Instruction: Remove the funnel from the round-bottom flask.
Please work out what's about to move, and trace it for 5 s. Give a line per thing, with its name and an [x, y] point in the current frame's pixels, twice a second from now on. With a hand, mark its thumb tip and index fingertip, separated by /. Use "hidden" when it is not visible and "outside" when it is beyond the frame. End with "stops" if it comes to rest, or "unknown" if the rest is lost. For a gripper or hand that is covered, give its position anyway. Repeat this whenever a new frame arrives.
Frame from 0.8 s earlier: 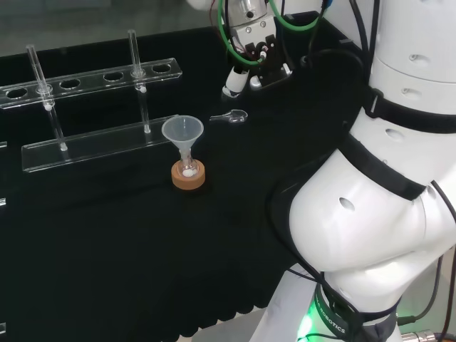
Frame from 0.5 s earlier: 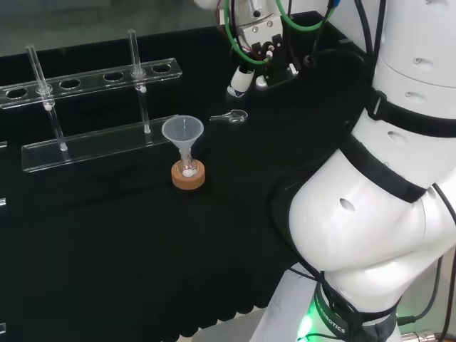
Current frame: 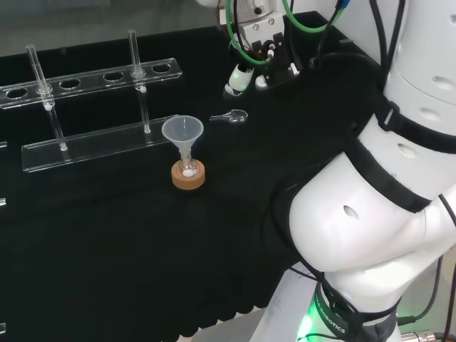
translucent plastic funnel: [184, 138] [184, 138] [184, 138] [184, 138] [184, 138] [184, 138] [184, 138] [184, 138] [184, 138] [182, 136] [181, 129]
white and black robot hand: [227, 98]/[237, 71] [210, 104]/[225, 77] [192, 117]/[209, 88] [173, 131]/[192, 99] [164, 140]/[182, 107] [162, 144]/[179, 111] [165, 149]/[180, 115] [167, 155]/[182, 120] [171, 157]/[184, 125] [172, 154]/[183, 126] [172, 146]/[182, 119]

